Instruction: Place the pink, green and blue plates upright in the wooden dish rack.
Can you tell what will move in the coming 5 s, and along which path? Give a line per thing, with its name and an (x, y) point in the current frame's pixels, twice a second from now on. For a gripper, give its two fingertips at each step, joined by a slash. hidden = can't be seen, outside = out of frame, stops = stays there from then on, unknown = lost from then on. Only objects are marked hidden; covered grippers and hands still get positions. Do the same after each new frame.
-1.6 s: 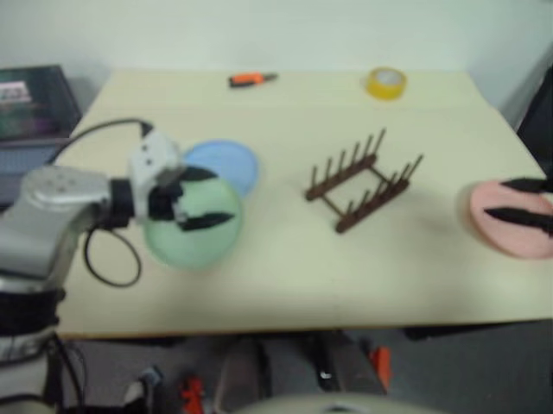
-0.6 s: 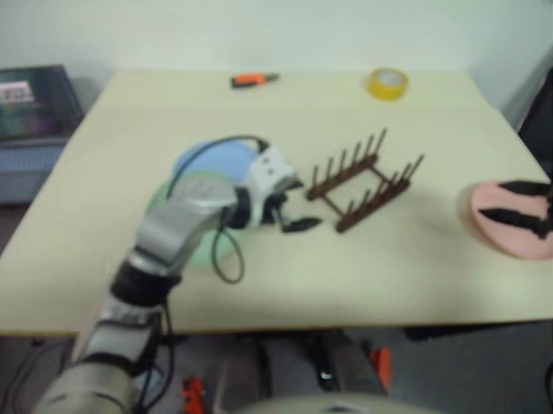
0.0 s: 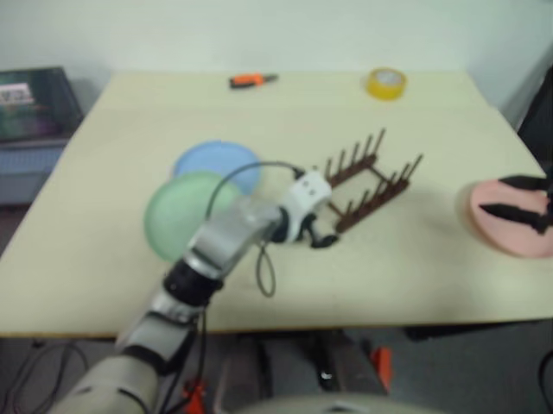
wooden dish rack: (361, 184) (367, 182) (372, 181) (371, 188) (385, 199) (390, 198) (390, 198) (390, 198) (390, 198) (388, 197) (380, 185)
left gripper: (340, 237)/(321, 199) (345, 230)/(327, 195) (350, 224)/(334, 191) (342, 225)/(331, 193) (348, 232)/(341, 198) (353, 230)/(346, 197) (336, 228)/(329, 192) (337, 233)/(330, 195) (357, 243)/(349, 205) (360, 235)/(352, 198) (353, 221)/(345, 186)
right gripper: (479, 206)/(498, 180) (469, 213)/(487, 186) (459, 221)/(476, 192) (453, 229)/(473, 201) (459, 228)/(481, 202) (461, 232)/(484, 206) (461, 238)/(485, 213) (458, 239)/(486, 223) (450, 234)/(484, 235) (424, 223)/(453, 223) (417, 212)/(437, 212)

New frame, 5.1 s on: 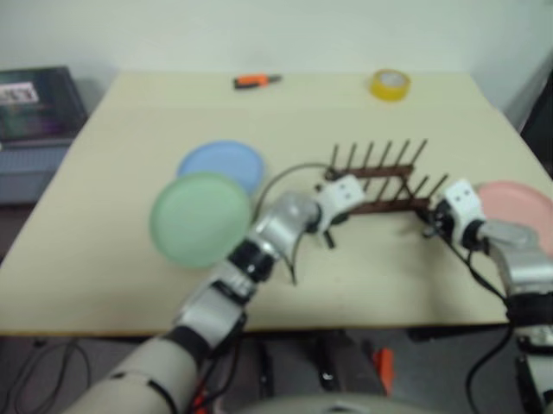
wooden dish rack: (378, 183) (373, 170) (370, 160) (369, 156) (372, 156) stops
pink plate: (518, 219) (518, 219) (518, 219) (518, 219) (521, 221) (524, 223) (524, 223) (525, 219) (533, 195) (532, 90) (481, 57)
left gripper: (351, 216)/(342, 182) (348, 198)/(335, 170) (343, 187)/(328, 164) (341, 184)/(325, 162) (337, 182)/(322, 156) (334, 188)/(318, 155) (333, 199)/(318, 163) (327, 200)/(312, 164) (323, 193)/(307, 155) (330, 193)/(314, 155) (333, 193)/(316, 155)
right gripper: (414, 209)/(434, 209) (397, 198)/(416, 198) (383, 189)/(401, 189) (374, 189)/(392, 186) (424, 201)/(440, 195) (494, 223)/(517, 209) (498, 243)/(529, 224) (497, 244)/(513, 234) (513, 210)/(520, 208) (525, 106)/(531, 105) (486, 62)/(491, 61)

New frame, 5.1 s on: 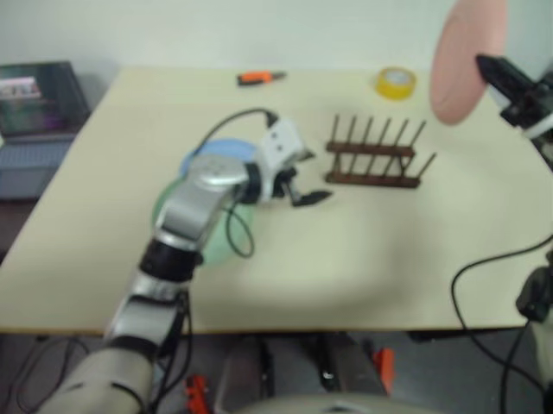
pink plate: (468, 55) (451, 69) (442, 89) (439, 106) (436, 114) (436, 116) (435, 123) (432, 128) stops
left gripper: (334, 193)/(316, 155) (332, 196)/(314, 158) (333, 197)/(314, 160) (333, 199)/(314, 162) (331, 199)/(313, 162) (331, 199)/(313, 162) (332, 200)/(314, 164) (329, 199)/(311, 163) (273, 194)/(251, 157) (186, 193)/(157, 159) (183, 205)/(162, 190)
right gripper: (475, 57)/(480, 56) (458, 68)/(463, 67) (449, 85)/(455, 85) (446, 102)/(451, 101) (442, 111)/(448, 110) (441, 116)/(446, 115) (435, 122)/(442, 122) (452, 116)/(464, 111) (415, 155)/(425, 140) (347, 216)/(353, 192) (343, 218)/(348, 194)

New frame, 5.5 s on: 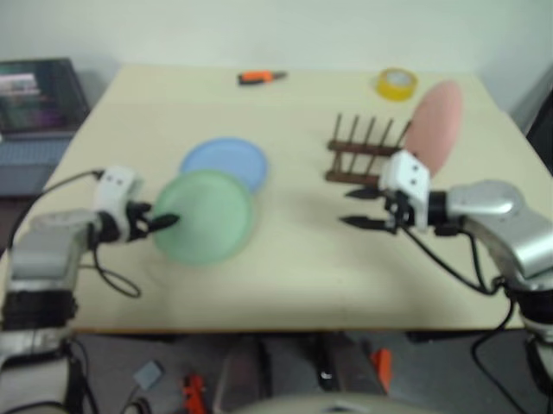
green plate: (203, 217) (209, 220) (240, 159) (262, 130) (271, 129) (274, 119) (277, 93) (281, 67) (333, 47) (382, 53) (393, 76)
left gripper: (181, 217)/(167, 221) (175, 206)/(171, 210) (200, 137)/(196, 142) (220, 107)/(217, 111) (228, 108)/(224, 112) (226, 102)/(218, 102) (220, 85)/(200, 73) (213, 68)/(182, 45) (226, 112)/(198, 80) (232, 153)/(209, 122) (236, 161)/(214, 130)
right gripper: (339, 219)/(344, 195) (339, 219)/(344, 195) (295, 202)/(299, 175) (273, 197)/(275, 168) (273, 193)/(272, 174) (271, 175)/(270, 167) (269, 150)/(271, 144) (267, 124)/(271, 121) (320, 74)/(325, 72) (373, 57)/(379, 56) (385, 77)/(390, 76)

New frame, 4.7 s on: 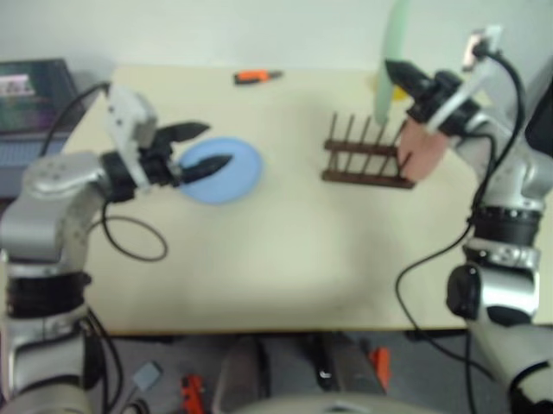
green plate: (391, 60) (394, 86) (392, 81) (393, 87) (390, 97) (387, 110) (385, 126) stops
left gripper: (233, 157)/(211, 127) (238, 163)/(216, 132) (237, 161)/(214, 132) (240, 166)/(219, 136) (239, 167)/(218, 138) (239, 168)/(218, 139) (239, 168)/(218, 139) (231, 166)/(208, 139) (211, 167)/(192, 150) (204, 174)/(191, 168) (196, 182)/(191, 187)
right gripper: (385, 61)/(390, 60) (385, 87)/(390, 86) (389, 78)/(394, 78) (389, 85)/(394, 84) (388, 96)/(393, 95) (386, 103)/(391, 103) (378, 105)/(400, 107) (391, 95)/(423, 81) (371, 116)/(400, 91) (337, 146)/(361, 112) (303, 175)/(323, 133)

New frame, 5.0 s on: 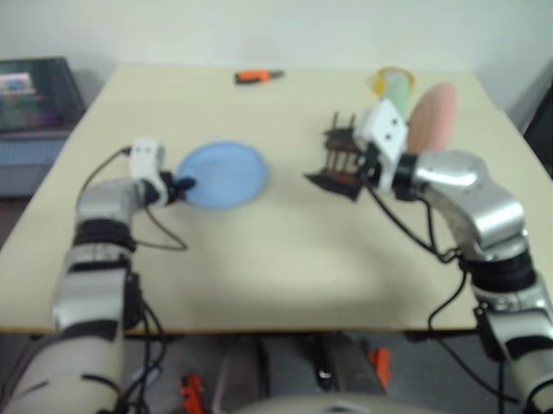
blue plate: (222, 175) (222, 172) (233, 127) (241, 117) (242, 122) (247, 117) (261, 85) (311, 36) (337, 59) (341, 82) (341, 87)
left gripper: (196, 182)/(191, 187) (188, 160)/(184, 164) (196, 104)/(192, 109) (202, 90)/(199, 95) (205, 94)/(201, 99) (214, 97)/(193, 85) (184, 66)/(145, 34) (230, 177)/(206, 143) (234, 181)/(211, 149) (237, 182)/(214, 151) (239, 184)/(216, 152)
right gripper: (303, 175)/(323, 133) (299, 179)/(318, 137) (257, 193)/(268, 148) (251, 190)/(257, 157) (254, 181)/(256, 168) (255, 167)/(256, 162) (260, 138)/(264, 134) (292, 50)/(299, 48) (320, 77)/(326, 76) (326, 94)/(331, 92) (326, 98)/(331, 97)

